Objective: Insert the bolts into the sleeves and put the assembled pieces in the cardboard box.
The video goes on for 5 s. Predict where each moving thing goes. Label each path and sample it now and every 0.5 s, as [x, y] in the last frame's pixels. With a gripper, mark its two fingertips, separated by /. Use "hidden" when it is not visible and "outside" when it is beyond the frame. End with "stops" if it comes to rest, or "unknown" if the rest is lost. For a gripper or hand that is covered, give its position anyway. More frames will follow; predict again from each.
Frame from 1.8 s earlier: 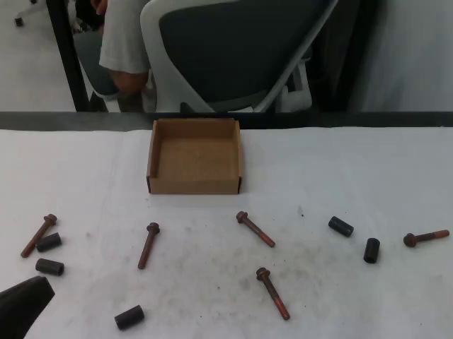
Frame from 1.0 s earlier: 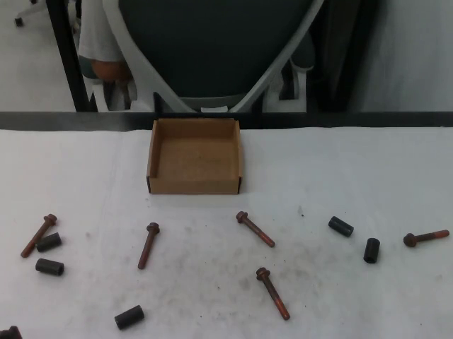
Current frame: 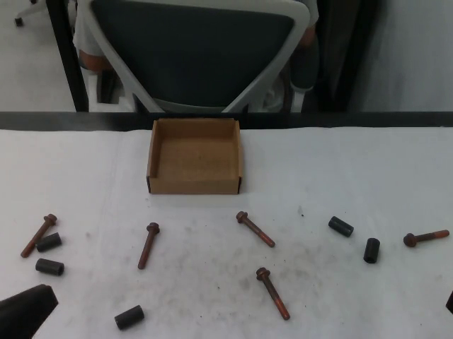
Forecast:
rusty bolt: [149, 245] [149, 245] [149, 245] [149, 245] [149, 245] [148, 244] [145, 241] [147, 252] [152, 266] [160, 280] [171, 285]
robot's left gripper: [41, 299]/[42, 299] [68, 313]/[68, 313] [90, 273]/[91, 273] [138, 249]/[155, 250] [136, 231]/[166, 237] [143, 238]/[170, 247] [140, 227]/[154, 232] [152, 217]/[166, 221] [137, 222]/[151, 236] [164, 258]/[172, 276] [174, 263]/[181, 283]
robot's right gripper: outside [451, 310]/[451, 310] [442, 318]/[442, 318] outside [352, 297]/[352, 297] [347, 258]/[347, 258] [339, 217]/[360, 195] [339, 237]/[355, 218] [344, 249]/[356, 229] [332, 239]/[343, 220] [325, 236]/[333, 227]

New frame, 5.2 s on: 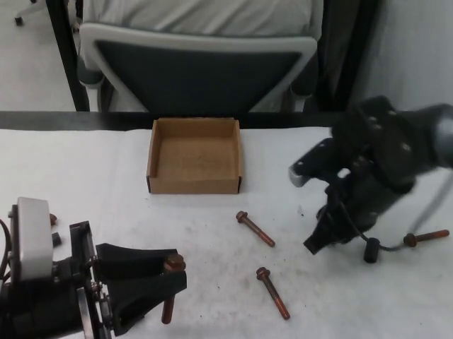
rusty bolt: [171, 286] [192, 263] [210, 256] [232, 258] [240, 260] [239, 264] [242, 271] [242, 271] [236, 275] [208, 273] [166, 305]
black sleeve: hidden [313, 244] [287, 301] [262, 326] [245, 319] [240, 311] [241, 307] [243, 298] [245, 285] [246, 272] [224, 266]
robot's left gripper: [174, 261]/[181, 281] [197, 241]/[203, 261] [220, 236]/[227, 255] [221, 217]/[229, 235] [241, 232]/[250, 255] [248, 238]/[257, 261] [244, 244]/[253, 268] [240, 246]/[249, 270] [228, 232]/[250, 280] [152, 194]/[176, 224] [146, 199]/[167, 228]
robot's right gripper: [322, 240]/[331, 231] [311, 234]/[324, 225] [271, 330]/[284, 314] [263, 335]/[276, 317] [236, 333]/[249, 314] [232, 326]/[244, 306] [232, 322]/[245, 303] [233, 310]/[247, 291] [236, 297]/[251, 278] [231, 287]/[246, 270] [205, 269]/[221, 252]

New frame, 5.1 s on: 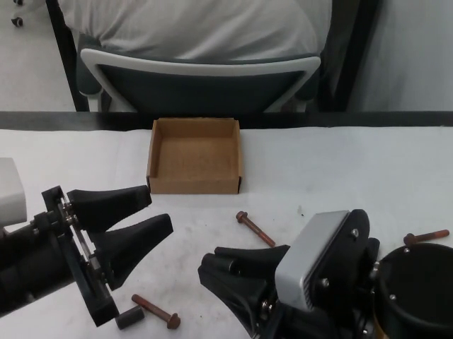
black sleeve: [219, 265] [236, 314] hidden hidden hidden hidden hidden hidden hidden hidden hidden
robot's left gripper: [146, 199]/[167, 228] [149, 214]/[168, 241] [156, 257]/[172, 273] [167, 287]/[188, 305] [135, 269]/[146, 303] [124, 270]/[116, 303] [163, 290]/[150, 319] [173, 305]/[158, 332] [165, 293]/[153, 317] [171, 296]/[159, 321] [168, 308]/[158, 326]
robot's right gripper: [207, 274]/[222, 258] [225, 317]/[239, 301] outside outside outside outside outside outside outside stops

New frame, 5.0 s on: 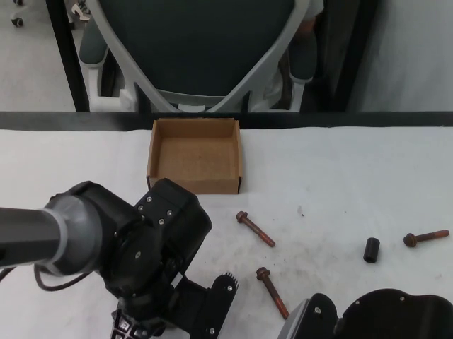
rusty bolt: [157, 311] [180, 297] [204, 283] [192, 273] [161, 258] [152, 251] [152, 251] [153, 252] [155, 254] [156, 256] [160, 256]
black sleeve: [126, 316] [124, 322] [122, 329] hidden [121, 331] stops
robot's left gripper: [168, 308]/[158, 326] [165, 313]/[162, 322] [218, 287]/[219, 297] [200, 264]/[206, 275] [153, 252]/[161, 260] [149, 245]/[158, 254] [149, 245]/[158, 254] [151, 247]/[159, 255] [154, 250]/[162, 259] [155, 250]/[163, 259] [155, 254]/[163, 263]
robot's right gripper: outside outside outside outside outside outside/[219, 337] outside outside outside outside outside

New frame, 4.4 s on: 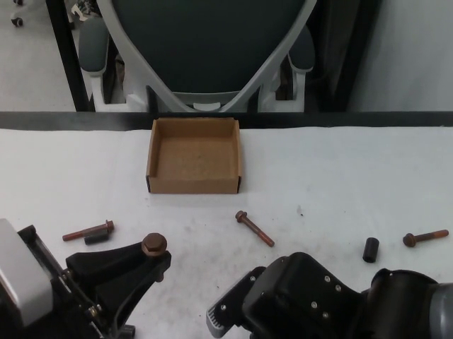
rusty bolt: [156, 256] [159, 256] [163, 256] [165, 258] [166, 263] [166, 268] [170, 275] [173, 282] [174, 283] [178, 291] [190, 294]
black sleeve: hidden hidden hidden hidden hidden [200, 338] [199, 334] [198, 331] [199, 328] [198, 328] [204, 319]
robot's left gripper: [155, 250]/[163, 259] [155, 254]/[163, 263] [162, 253]/[170, 263] [164, 248]/[171, 256] [175, 248]/[180, 255] [168, 261]/[174, 270] [171, 269]/[176, 278] [173, 273]/[178, 283] [173, 274]/[178, 284] [179, 286]/[183, 296] [185, 302]/[189, 313]
robot's right gripper: outside outside outside outside outside/[252, 338] outside/[210, 337] outside/[205, 329] outside/[207, 323] outside/[208, 317] [194, 338]/[209, 314] [195, 331]/[211, 306]

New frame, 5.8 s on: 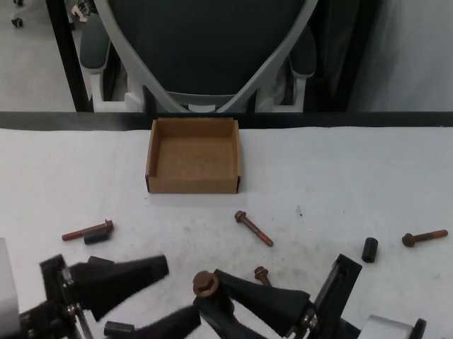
rusty bolt: [213, 297] [216, 270] [216, 224] [214, 150] [210, 142] [210, 141] [218, 149] [217, 156] [214, 163] [210, 166] [206, 168]
black sleeve: [217, 301] [215, 269] [213, 220] [212, 148] [206, 138] [206, 136] [212, 145] [212, 152] [210, 160] [205, 163] [201, 166]
robot's left gripper: [166, 271]/[194, 321] [149, 285]/[172, 313] [145, 294]/[169, 319] [114, 267]/[136, 299] [104, 307]/outside [107, 310]/outside [113, 315]/outside [113, 324]/outside [120, 299]/[116, 332] [121, 315]/outside [129, 322]/outside
robot's right gripper: [202, 312]/[219, 289] [207, 284]/[223, 267] [211, 235]/[225, 224] [216, 159]/[229, 152] [183, 139]/[195, 134] [195, 131]/[205, 127] [206, 146]/[216, 142] [209, 154]/[218, 150] [204, 156]/[222, 149] [201, 161]/[219, 155] [193, 162]/[209, 156]

